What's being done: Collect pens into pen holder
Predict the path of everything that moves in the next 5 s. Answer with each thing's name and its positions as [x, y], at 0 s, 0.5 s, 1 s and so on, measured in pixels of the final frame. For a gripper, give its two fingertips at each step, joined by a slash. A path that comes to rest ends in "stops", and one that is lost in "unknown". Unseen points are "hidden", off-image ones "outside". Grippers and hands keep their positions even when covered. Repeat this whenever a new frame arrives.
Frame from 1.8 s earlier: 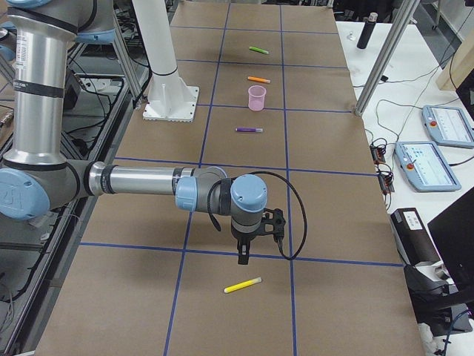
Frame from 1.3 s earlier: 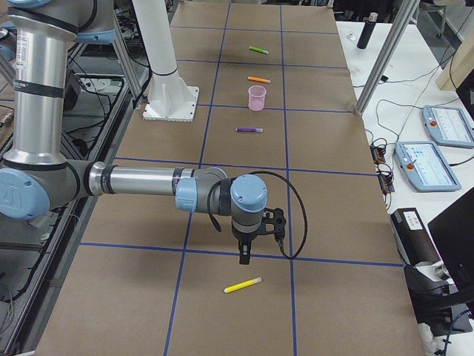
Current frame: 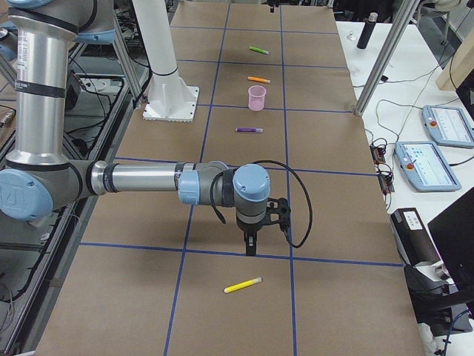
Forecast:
green pen: [258, 50] [258, 50] [258, 50] [258, 50] [258, 50] [258, 50] [258, 50] [258, 50] [259, 49] [266, 42] [280, 37]
robot's left gripper: [276, 10]/[272, 16] [271, 30]/[269, 37] [266, 43]/[263, 50] [265, 48]/[262, 54] [264, 50]/[262, 55] [263, 51]/[261, 56] [263, 52]/[261, 57] [262, 53]/[261, 56] [261, 53]/[261, 54] [269, 45]/[268, 46] [290, 35]/[289, 36]
robot's right gripper: [249, 223]/[250, 250] [250, 223]/[251, 250] [251, 222]/[252, 249] [251, 222]/[252, 249] [251, 223]/[252, 250] [251, 223]/[252, 250] [251, 223]/[252, 250] [250, 223]/[252, 250] [251, 223]/[252, 250] [266, 211]/[271, 237] [264, 220]/[268, 246]

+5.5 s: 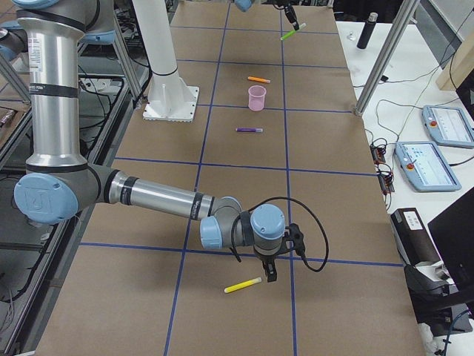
green pen: [293, 32] [292, 37] [290, 42] [289, 44] [289, 44] [284, 50] [277, 56] [271, 63] [266, 74] [260, 85] [256, 94]
yellow pen: [243, 285] [243, 285] [243, 285] [243, 285] [243, 285] [253, 268] [266, 248] [278, 228] [284, 214] [289, 200] [293, 181]
robot's left gripper: [297, 32]/[297, 33] [296, 39]/[295, 39] [293, 44]/[293, 44] [293, 45]/[292, 45] [293, 45]/[292, 45] [293, 45]/[292, 46] [291, 46]/[291, 47] [275, 63]/[275, 63] [267, 81]/[266, 82] [265, 87]/[264, 88] [262, 88]/[260, 90]
robot's right gripper: [263, 248]/[269, 274] [256, 261]/[266, 285] [251, 269]/[261, 292] [251, 273]/[257, 287] [251, 274]/[256, 286] [253, 278]/[255, 282] [270, 257]/[272, 261] [288, 220]/[290, 224] [295, 195]/[297, 199] [299, 187]/[301, 190] [303, 177]/[306, 181]

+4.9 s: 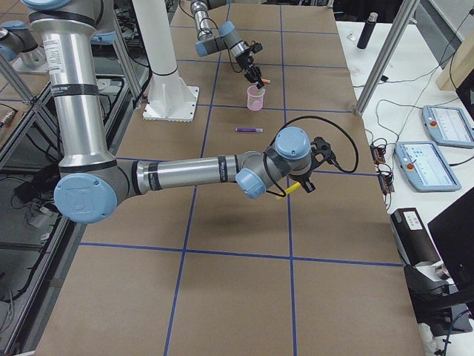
yellow pen: [293, 188] [294, 153] [295, 118] [291, 97] [280, 89] [270, 82] [263, 77] stops
orange pen: [258, 79] [258, 79] [258, 79] [258, 79] [258, 79] [258, 79] [258, 79] [258, 79] [258, 79] [263, 73] [270, 63]
robot's left gripper: [262, 89]/[261, 90] [263, 78]/[256, 82] [273, 68]/[269, 72] [271, 64]/[271, 70] [268, 72]/[266, 80] [264, 77]/[262, 85] [265, 78]/[261, 86] [264, 80]/[262, 87] [264, 82]/[262, 87] [263, 83]/[262, 86] [268, 77]/[267, 79]
robot's right gripper: [302, 180]/[304, 183] [313, 160]/[315, 163] [314, 112]/[316, 115] [294, 82]/[295, 85] [275, 75]/[276, 77] [268, 72]/[269, 74] stops

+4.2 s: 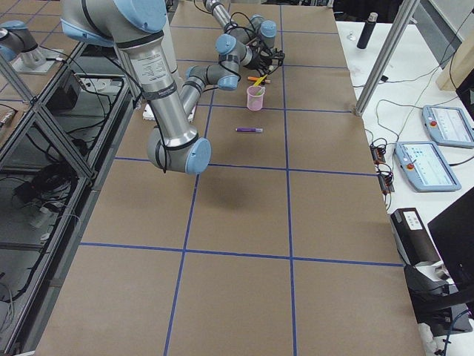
yellow pen: [263, 79] [263, 79] [263, 80] [263, 82] [260, 88] [256, 94] hidden hidden hidden hidden hidden
orange pen: [258, 79] [265, 69] [272, 59] [278, 50] [280, 48] [282, 45] hidden hidden hidden hidden hidden
robot's left gripper: [264, 83]/[262, 87] [263, 83]/[263, 85] [273, 69]/[272, 71] [284, 51]/[284, 52] [286, 49]/[286, 50] [287, 48]/[287, 49] [297, 39]/[296, 40] [285, 50]/[284, 50] [278, 65]/[277, 66] [276, 79]/[275, 80] [270, 87]/[269, 88]
robot's right gripper: [268, 70]/[269, 72] [268, 70]/[269, 72] [270, 69]/[271, 71] [268, 74]/[269, 76] [264, 77]/[266, 79] [262, 74]/[266, 81] [262, 71]/[266, 86] [266, 94]/[265, 108] [264, 108]/[262, 121] stops

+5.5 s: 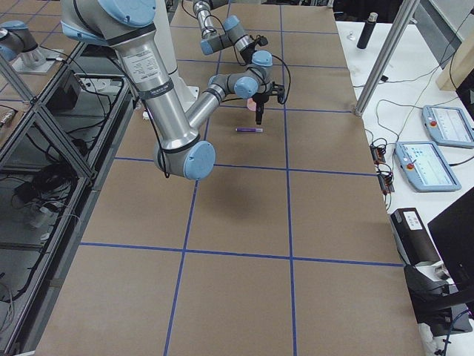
purple pen: [249, 130] [249, 130] [249, 130] [249, 130] [249, 130] [249, 130] [249, 130] [253, 122] [256, 115] [259, 107] [265, 86]
robot's left gripper: [268, 84]/[265, 86] [274, 69]/[269, 71] [287, 53]/[283, 55] [290, 48]/[287, 50] [291, 48]/[288, 50] [291, 47]/[288, 50] [291, 48]/[288, 50] [291, 48]/[288, 50] [292, 47]/[289, 49] [296, 34]/[295, 38] [301, 16]/[295, 24]
robot's right gripper: [260, 111]/[259, 124] [258, 118]/[257, 131] [258, 121]/[257, 133] [257, 124]/[257, 134] [256, 127]/[256, 134] [256, 130]/[256, 133] [256, 130]/[256, 134] [256, 130]/[255, 134] [256, 129]/[255, 131] [266, 105]/[266, 108] [278, 78]/[279, 81]

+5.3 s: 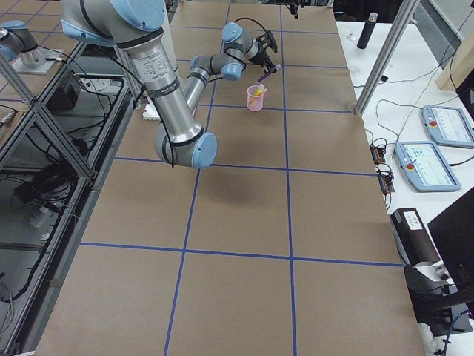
purple pen: [269, 73] [266, 76] [264, 79] [262, 82] [259, 87] [257, 92] [256, 96] hidden hidden hidden [256, 96]
robot's left gripper: [302, 12]/[296, 21] [297, 9]/[293, 20] [296, 9]/[291, 20] [295, 10]/[290, 21] [294, 11]/[290, 21] [294, 11]/[290, 21] [294, 11]/[290, 21] [294, 11]/[290, 21] [294, 10]/[290, 21] [291, 3]/[286, 12] [276, 2]/[272, 9]
robot's right gripper: [275, 70]/[276, 72] [266, 68]/[267, 71] [266, 73]/[267, 76] [267, 77]/[268, 79] [266, 81]/[267, 83] [263, 77]/[266, 82] [257, 69]/[263, 80] [266, 91]/[268, 102] [281, 119]/[283, 130] [293, 152]/[294, 166] [286, 188]/[288, 209]

